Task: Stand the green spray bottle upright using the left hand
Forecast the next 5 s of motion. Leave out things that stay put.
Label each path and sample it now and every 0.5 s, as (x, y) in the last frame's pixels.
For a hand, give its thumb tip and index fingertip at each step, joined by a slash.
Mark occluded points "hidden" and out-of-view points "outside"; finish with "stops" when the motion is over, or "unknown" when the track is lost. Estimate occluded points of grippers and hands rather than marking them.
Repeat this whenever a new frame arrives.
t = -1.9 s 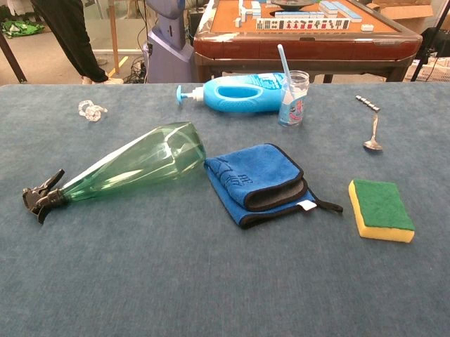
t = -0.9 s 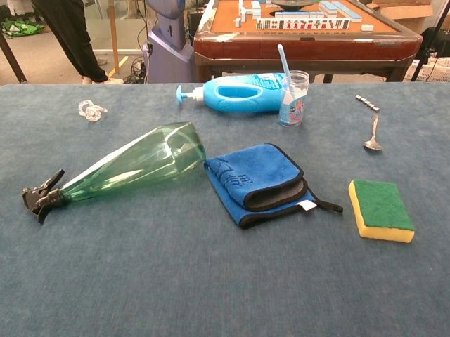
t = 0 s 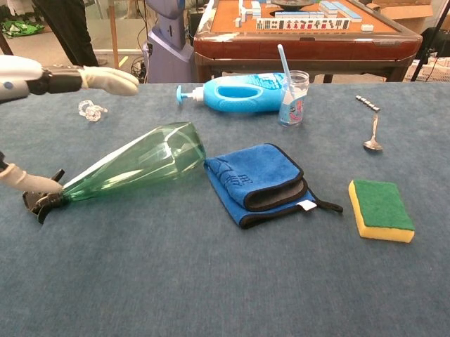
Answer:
green spray bottle: (127, 168) (127, 168) (127, 168) (123, 167) (100, 170) (71, 172) (67, 178) (67, 180) (67, 180) (69, 178) (74, 168)
left robot hand: (61, 189)/(137, 91) (126, 207)/(196, 124) (160, 196)/(209, 131) (168, 189)/(204, 137) (143, 174)/(170, 131) (106, 156)/(122, 121) (86, 141)/(101, 109) (53, 134)/(99, 93) (57, 110)/(100, 106) (65, 108)/(100, 116) (47, 109)/(80, 113)

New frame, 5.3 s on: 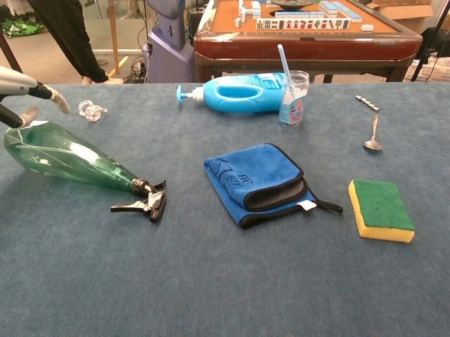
green spray bottle: (77, 162) (76, 163) (76, 164) (76, 164) (77, 165) (92, 145) (112, 110) (121, 91) (114, 94) (101, 97) (97, 98)
left robot hand: (37, 110)/(68, 112) (56, 153)/(100, 126) (75, 174)/(117, 146) (83, 183)/(119, 158) (90, 183)/(115, 162) (103, 155)/(124, 130) (119, 103)/(128, 72) (120, 70)/(114, 38) (112, 82)/(103, 52) (96, 88)/(84, 55) (92, 92)/(82, 50)

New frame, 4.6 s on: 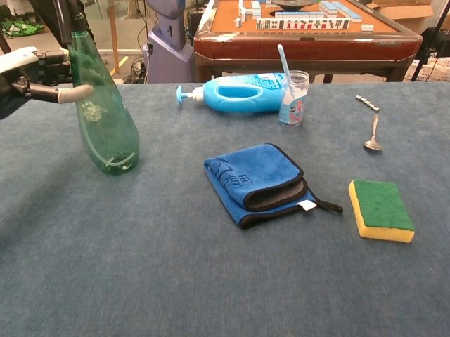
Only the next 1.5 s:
left robot hand: (93, 89)/(79, 55) (91, 93)/(83, 48) (82, 96)/(75, 49) (32, 98)/(36, 48)

